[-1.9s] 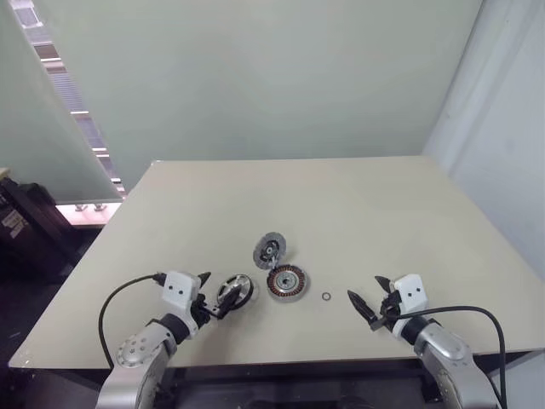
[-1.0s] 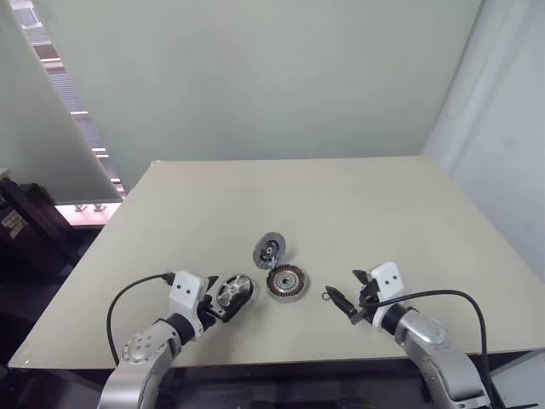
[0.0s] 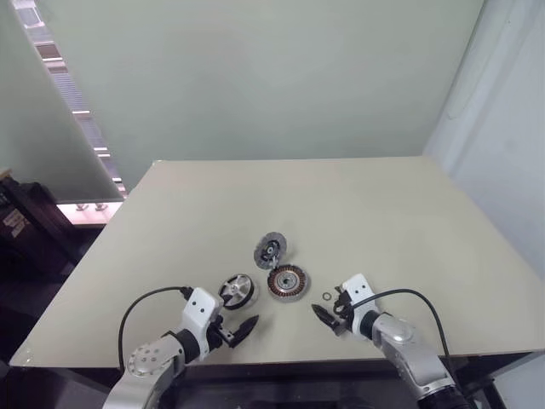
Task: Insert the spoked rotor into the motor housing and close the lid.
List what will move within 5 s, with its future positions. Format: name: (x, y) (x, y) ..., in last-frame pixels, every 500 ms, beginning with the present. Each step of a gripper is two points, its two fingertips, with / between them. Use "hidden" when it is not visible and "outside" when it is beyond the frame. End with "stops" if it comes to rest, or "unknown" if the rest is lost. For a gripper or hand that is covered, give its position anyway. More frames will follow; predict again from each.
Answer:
small black ring: (326, 296) (326, 296) (323, 283) (320, 270) (304, 264) (287, 276) (282, 280) stops
left gripper: (232, 296)/(259, 315) (233, 297)/(261, 317) (232, 296)/(259, 315) (231, 295)/(258, 313) (222, 286)/(250, 305) (219, 285)/(246, 303) stops
right gripper: (312, 304)/(335, 287) (313, 304)/(336, 289) (314, 289)/(330, 278) (315, 274)/(323, 268) (301, 268)/(306, 263) (286, 280)/(290, 274) (280, 283)/(284, 278) stops

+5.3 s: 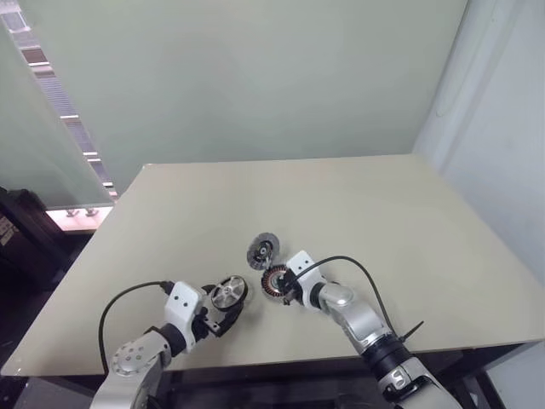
left gripper: (215, 285)/(244, 303) (216, 286)/(244, 304) (218, 286)/(246, 305) (219, 286)/(247, 304) (219, 285)/(247, 302) (218, 288)/(246, 306) (225, 292)/(247, 305) (242, 298)/(251, 299) (240, 295)/(245, 295) (234, 292)/(238, 295) (230, 286)/(232, 291)
right gripper: (278, 283)/(282, 278) (277, 283)/(282, 277) (272, 288)/(284, 273) (273, 285)/(291, 265) (278, 278)/(298, 257) (278, 279)/(288, 269) (280, 277)/(284, 273) (284, 270)/(289, 266) (289, 270)/(293, 266) (295, 271)/(299, 268) (300, 273)/(303, 269)

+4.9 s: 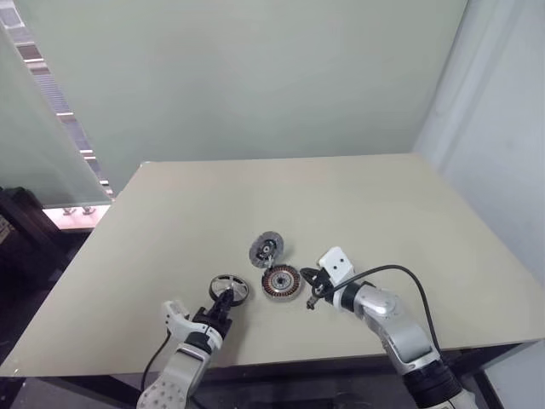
spoked rotor: (229, 291) (254, 279) (280, 270) (283, 275) (283, 278) stops
left gripper: (230, 289)/(232, 294) (253, 277)/(255, 282) (277, 270)/(280, 274) (281, 275)/(283, 279) (283, 273)/(286, 277) (286, 268)/(290, 272) (274, 280)/(279, 284) (234, 270)/(250, 273) (215, 259)/(237, 263) (219, 267)/(237, 272) (223, 279)/(235, 283)
right gripper: (300, 272)/(303, 268) (303, 275)/(307, 271) (308, 277)/(311, 274) (313, 278)/(316, 274) (315, 277)/(318, 273) (314, 277)/(318, 274) (312, 275)/(315, 272) (296, 277)/(300, 273) (286, 277)/(291, 270) (286, 280)/(294, 268) (288, 288)/(296, 269)

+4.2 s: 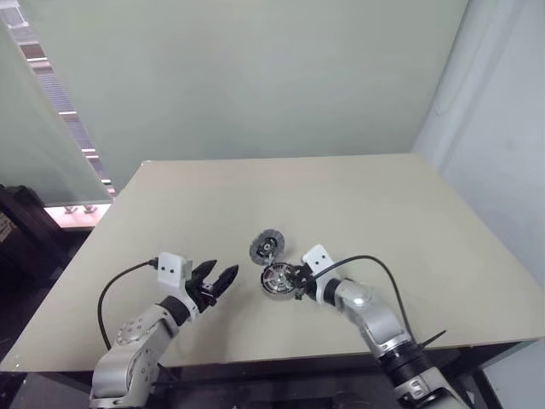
spoked rotor: (279, 279) (279, 279) (279, 279) (279, 279) (282, 275) (287, 271) (285, 287) (280, 300) stops
motor housing with copper coils: (280, 282) (280, 282) (280, 282) (280, 282) (283, 279) (288, 275) (286, 290) (281, 302) stops
round grey lid: (267, 247) (267, 247) (267, 247) (267, 247) (282, 245) (303, 245) (303, 259) (302, 271) stops
left gripper: (216, 260)/(238, 265) (221, 272)/(236, 276) (225, 284)/(234, 288) (229, 294)/(232, 296) (232, 294)/(236, 296) (233, 295)/(237, 297) (235, 295)/(239, 297) (242, 295)/(245, 298) (241, 295)/(244, 297) (233, 297)/(236, 298) (229, 298)/(232, 300)
right gripper: (285, 275)/(292, 267) (287, 283)/(294, 268) (288, 292)/(297, 270) (289, 298)/(298, 271) (287, 294)/(295, 274) (287, 290)/(292, 281) (283, 304)/(287, 296) (275, 315)/(280, 307) (267, 323)/(275, 305) (270, 303)/(282, 280) (300, 267)/(310, 251)

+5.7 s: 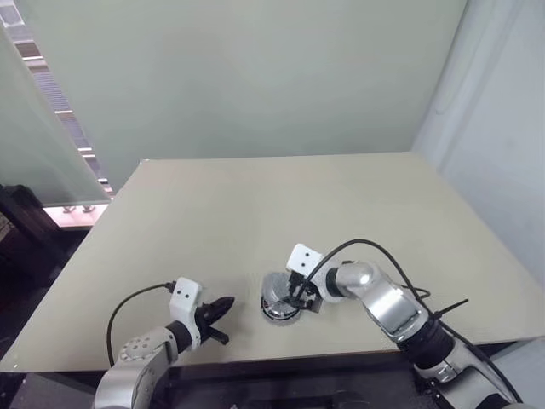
left gripper: (232, 297)/(235, 299) (232, 296)/(236, 298) (232, 297)/(235, 299) (229, 301)/(232, 303) (230, 304)/(234, 306) (236, 305)/(239, 307) (241, 304)/(244, 306) (242, 303)/(245, 306) (242, 303)/(245, 305) (243, 303)/(246, 306) (237, 300)/(240, 302)
right gripper: (283, 300)/(293, 277) (279, 302)/(293, 271) (272, 308)/(280, 275) (274, 305)/(280, 274) (277, 304)/(284, 276) (277, 303)/(284, 277) (282, 309)/(288, 280) (279, 306)/(287, 277) (274, 301)/(284, 273) (270, 302)/(281, 276) (270, 304)/(281, 277)

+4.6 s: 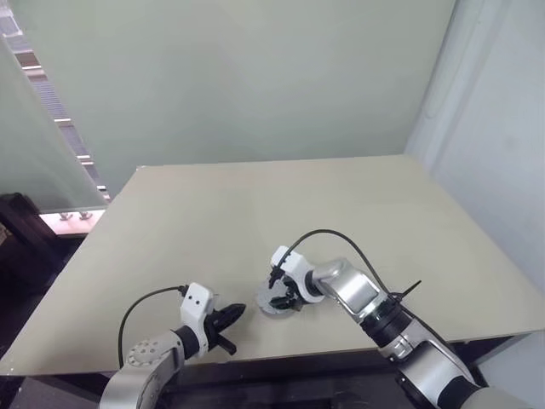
left gripper: (243, 303)/(246, 306) (235, 300)/(239, 302) (233, 296)/(236, 298) (252, 292)/(256, 295) (264, 289)/(268, 292) (265, 289)/(269, 292) (268, 288)/(271, 291) (268, 287)/(272, 291) (267, 287)/(270, 291) (262, 287)/(266, 291) (251, 285)/(258, 289)
right gripper: (269, 302)/(280, 276) (271, 304)/(281, 277) (272, 305)/(282, 278) (273, 306)/(283, 279) (274, 306)/(284, 281) (276, 301)/(286, 280) (287, 277)/(288, 271) (302, 305)/(286, 290) (299, 307)/(282, 290) (295, 302)/(284, 290) (291, 298)/(286, 290)

